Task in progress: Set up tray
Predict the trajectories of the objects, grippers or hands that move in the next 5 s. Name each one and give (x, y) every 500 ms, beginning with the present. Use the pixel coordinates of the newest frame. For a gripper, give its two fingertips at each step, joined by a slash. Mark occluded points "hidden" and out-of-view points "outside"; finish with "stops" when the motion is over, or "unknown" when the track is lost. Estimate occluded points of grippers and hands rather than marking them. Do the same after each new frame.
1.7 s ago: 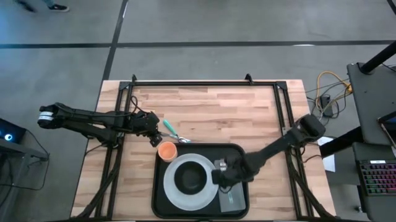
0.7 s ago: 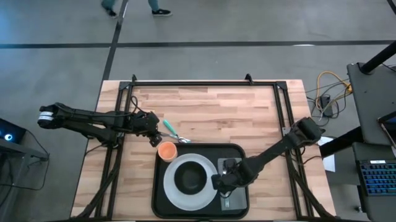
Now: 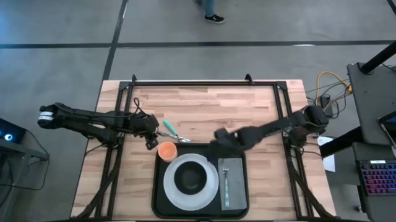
teal-handled spoon: (174, 131) (174, 131) (174, 131) (175, 131) (176, 130) (177, 128) (180, 126) (184, 122) stops
robot's left gripper: (155, 130)/(158, 136) (155, 130)/(158, 136) (154, 131)/(157, 136) (145, 134)/(149, 138) (142, 135)/(146, 140) (145, 133)/(148, 138) (146, 133)/(150, 138) (148, 132)/(151, 137) stops
robot's right gripper: (212, 153)/(218, 150) (192, 123)/(197, 121) (178, 125)/(181, 122) (171, 128)/(174, 125) (172, 130)/(174, 127) (175, 133)/(177, 130) (180, 121)/(183, 118) (179, 130)/(179, 125) (177, 131)/(177, 127) (180, 131)/(180, 127) (182, 130)/(182, 129)

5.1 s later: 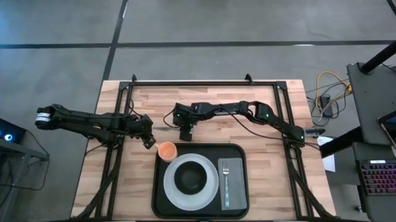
teal-handled knife: (173, 129) (172, 121) (172, 113) (188, 111) (215, 128) (232, 153) (229, 170) (227, 182) (231, 183) stops
teal-handled spoon: (186, 120) (184, 117) (192, 110) (198, 110) stops
robot's left gripper: (150, 131)/(153, 136) (150, 131)/(153, 136) (149, 131)/(153, 135) (148, 131)/(152, 136) (155, 130)/(159, 135) (158, 133)/(161, 137) (164, 135)/(166, 140) stops
robot's right gripper: (182, 130)/(182, 129) (178, 122)/(179, 122) (177, 113)/(177, 112) (192, 114)/(193, 114) (219, 129)/(220, 129) (236, 166)/(237, 166) (231, 190)/(232, 190) (228, 190)/(229, 190) (233, 191)/(234, 191) (235, 190)/(236, 189) (231, 191)/(234, 191)

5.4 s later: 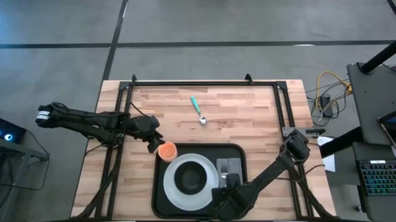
teal-handled spoon: (198, 110) (198, 110) (198, 110) (198, 110) (198, 110) (198, 110) (200, 115) (205, 125) hidden hidden (213, 121)
robot's left gripper: (163, 137)/(165, 142) (163, 137)/(166, 142) (163, 139)/(165, 144) (163, 142)/(164, 147) (161, 142)/(163, 148) (161, 143)/(162, 148) (161, 143)/(162, 148) (162, 143)/(164, 148) (168, 132)/(169, 138) (168, 126)/(170, 132) (168, 126)/(169, 132)
robot's right gripper: (226, 192)/(232, 192) (218, 162)/(224, 161) (199, 123)/(204, 121) (197, 116)/(204, 113) (193, 115)/(201, 112) (197, 113)/(200, 112) (200, 120)/(200, 119) (206, 125)/(206, 125) (213, 120)/(213, 119) (214, 123)/(214, 123) (217, 123)/(216, 119)

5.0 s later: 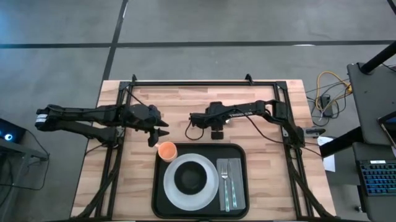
teal-handled spoon: (213, 121) (213, 121) (213, 121) (213, 121) (214, 122) (215, 123) (218, 125) (222, 126) (229, 136) (237, 175) (239, 188)
robot's left gripper: (168, 126)/(169, 132) (168, 126)/(169, 132) (164, 128)/(165, 134) (163, 125)/(164, 132) (161, 123)/(162, 130) (160, 123)/(161, 130) (160, 124)/(161, 131) (161, 124)/(162, 131) (163, 123)/(165, 129) (166, 121)/(168, 127) (169, 120)/(170, 126)
robot's right gripper: (217, 123)/(217, 118) (208, 123)/(215, 123) (212, 119)/(217, 124) (213, 119)/(217, 124) (212, 122)/(216, 127) (215, 124)/(219, 128) (219, 126)/(220, 127) (221, 120)/(222, 120) (226, 131)/(227, 131) (238, 179)/(239, 179) (237, 186)/(238, 186)

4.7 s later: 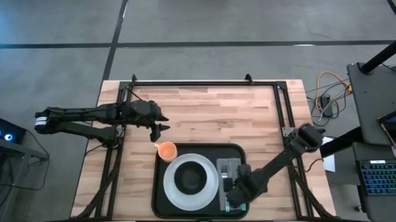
robot's left gripper: (168, 120)/(170, 126) (169, 120)/(170, 126) (169, 121)/(170, 127) (169, 120)/(171, 127) (171, 119)/(172, 126) (175, 114)/(177, 120) (181, 112)/(182, 118) (187, 121)/(185, 126) (184, 110)/(181, 115) (180, 98)/(178, 104) (172, 101)/(171, 107)
robot's right gripper: (241, 186)/(242, 186) (238, 184)/(239, 184) (235, 183)/(236, 183) (231, 185)/(235, 185) (234, 186)/(239, 186) (237, 167)/(242, 166) (238, 158)/(242, 156) (235, 142)/(237, 138) (248, 123)/(248, 120) (262, 127)/(261, 123) (263, 127)/(263, 124)

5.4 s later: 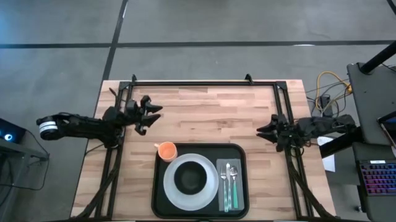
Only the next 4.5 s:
robot's left gripper: (162, 107)/(161, 114) (158, 110)/(156, 116) (161, 108)/(161, 115) (156, 115)/(155, 122) (154, 115)/(154, 120) (160, 120)/(161, 125) (163, 124)/(165, 129) (164, 127)/(166, 132) stops

